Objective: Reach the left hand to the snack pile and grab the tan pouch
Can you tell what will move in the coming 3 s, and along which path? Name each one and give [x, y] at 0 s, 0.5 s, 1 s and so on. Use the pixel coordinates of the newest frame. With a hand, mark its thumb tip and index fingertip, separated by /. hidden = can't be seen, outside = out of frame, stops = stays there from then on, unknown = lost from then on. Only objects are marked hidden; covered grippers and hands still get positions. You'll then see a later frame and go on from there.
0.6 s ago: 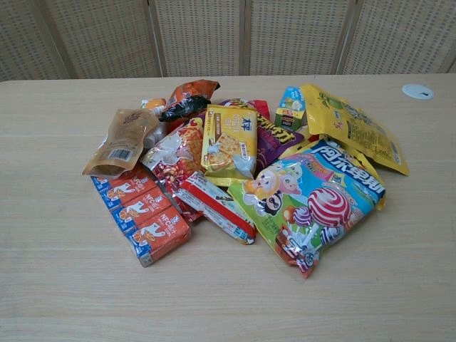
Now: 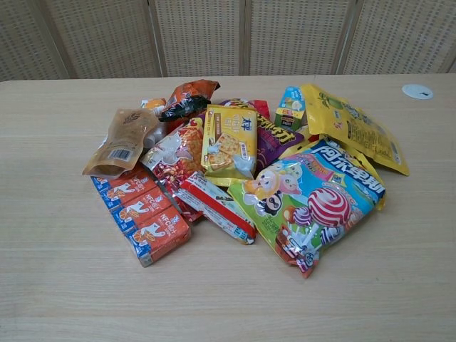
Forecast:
tan pouch: [123, 143] [123, 143] [123, 143] [128, 143] [134, 139] [127, 125] [114, 108]
left robot hand: outside [14, 141]/[85, 88] [69, 150]/[138, 114] [88, 161]/[157, 131] [103, 154]/[159, 126] [106, 131]/[137, 104] [98, 108]/[113, 87]

